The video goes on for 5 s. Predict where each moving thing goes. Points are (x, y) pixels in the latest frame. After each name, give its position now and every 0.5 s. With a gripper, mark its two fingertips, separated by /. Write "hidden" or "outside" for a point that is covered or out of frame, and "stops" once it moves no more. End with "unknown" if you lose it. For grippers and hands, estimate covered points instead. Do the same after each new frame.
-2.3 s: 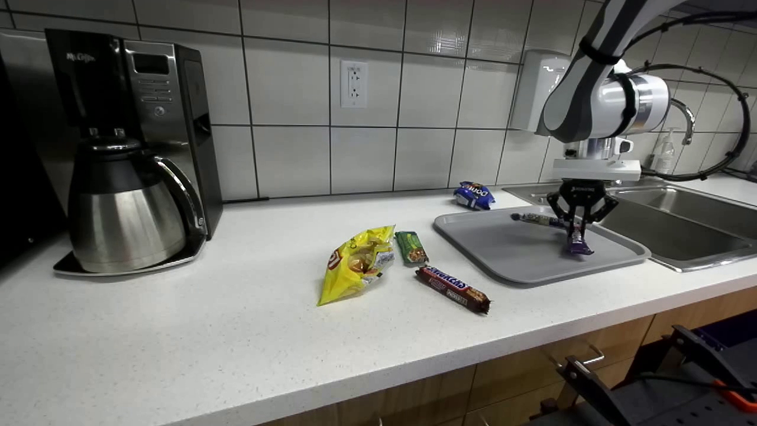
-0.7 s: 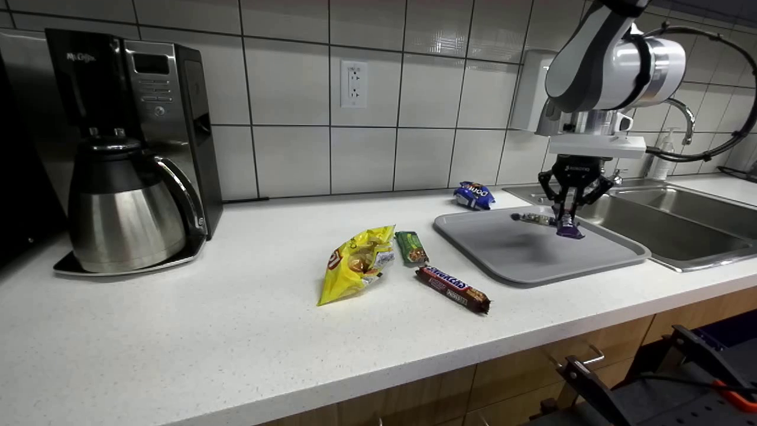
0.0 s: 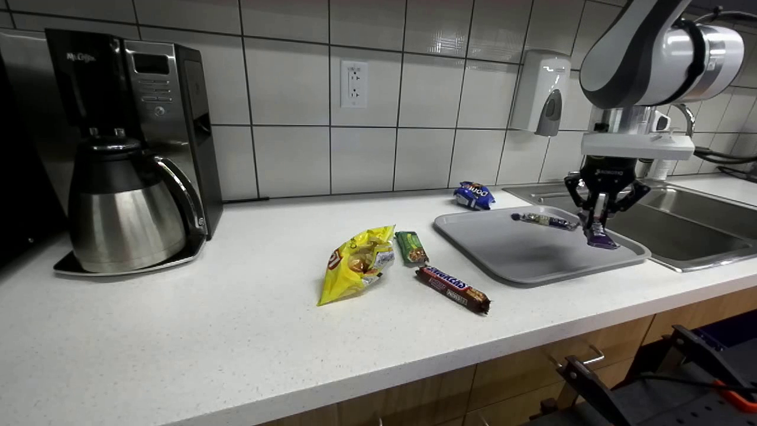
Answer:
purple snack bar: (596, 234) (618, 239) (630, 244) (627, 249) (620, 255) (619, 260) (623, 269) (627, 279) stops
gripper: (600, 229)/(590, 228) (625, 231)/(614, 230) (639, 239)/(627, 238) (636, 245)/(624, 243) (627, 251)/(616, 247) (626, 258)/(616, 254) (631, 270)/(621, 265) (636, 282)/(626, 277) (649, 287)/(615, 271) (654, 279)/(602, 256) (643, 262)/(592, 240)

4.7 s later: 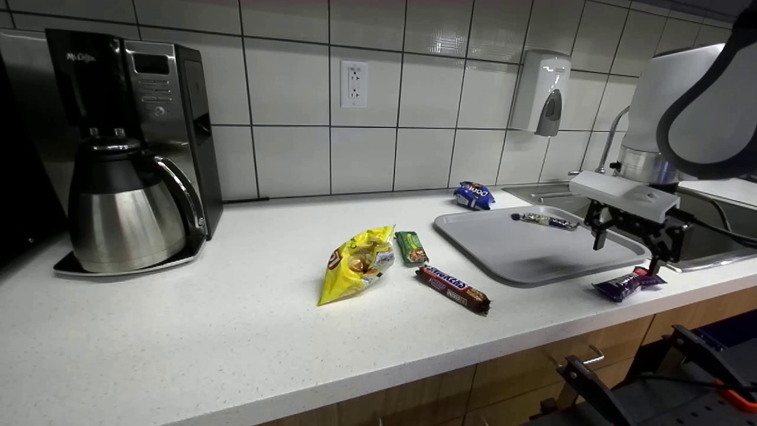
gripper: (650, 273)/(599, 250) (641, 259)/(591, 237) (641, 253)/(589, 233) (636, 234)/(587, 216) (632, 224)/(585, 208) (632, 217)/(585, 204) (630, 215)/(586, 203) (602, 220)/(564, 207) (585, 223)/(551, 208) (574, 221)/(546, 205) (571, 226)/(547, 209)

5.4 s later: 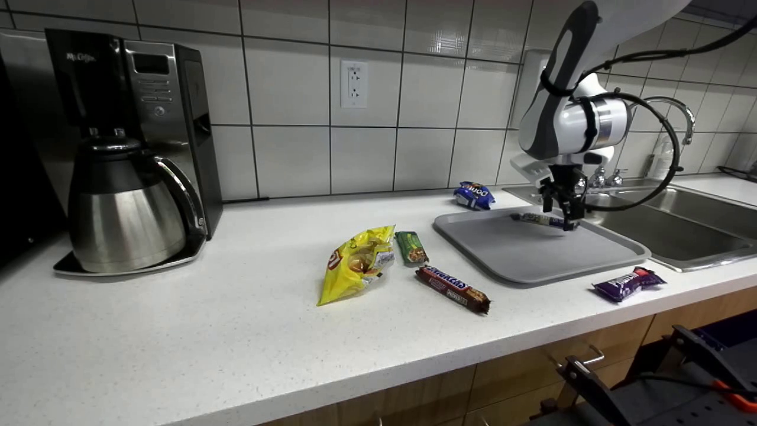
slim dark blue snack packet: (545, 220) (545, 220) (545, 220) (549, 223) (546, 222) (534, 218) (523, 207) (511, 196) (495, 196) (481, 196) (468, 194)
gripper: (569, 229)/(548, 213) (568, 229)/(548, 213) (568, 232)/(553, 219) (564, 229)/(557, 223) (561, 228)/(554, 222) (548, 223)/(540, 218) (540, 211)/(531, 205) (525, 201)/(515, 196) (508, 201)/(498, 196) (494, 199)/(483, 194) (481, 196)/(470, 191)

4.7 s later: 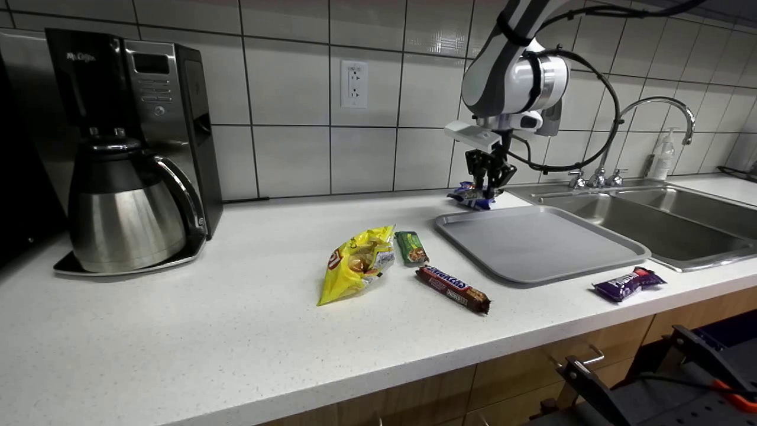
slim dark blue snack packet: (477, 195) (464, 195) (453, 201) (446, 207) (441, 209) stops
gripper: (489, 198)/(479, 193) (476, 196)/(466, 191) (465, 203)/(455, 199) (457, 209)/(447, 205) (453, 210)/(443, 207) (454, 212)/(439, 206) (458, 207)/(432, 198) (456, 202)/(428, 194) (460, 198)/(428, 191) (473, 199)/(436, 192) (487, 200)/(446, 193)

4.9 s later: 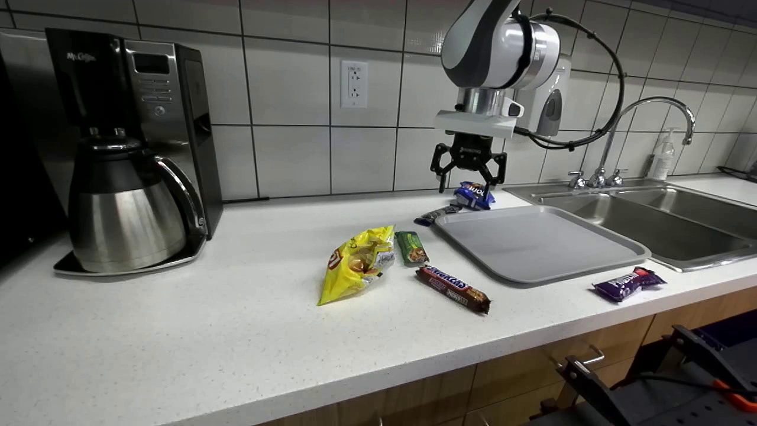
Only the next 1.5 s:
gripper: (483, 201)/(443, 193) (499, 197)/(455, 190) (515, 196)/(468, 189) (534, 195)/(486, 190)

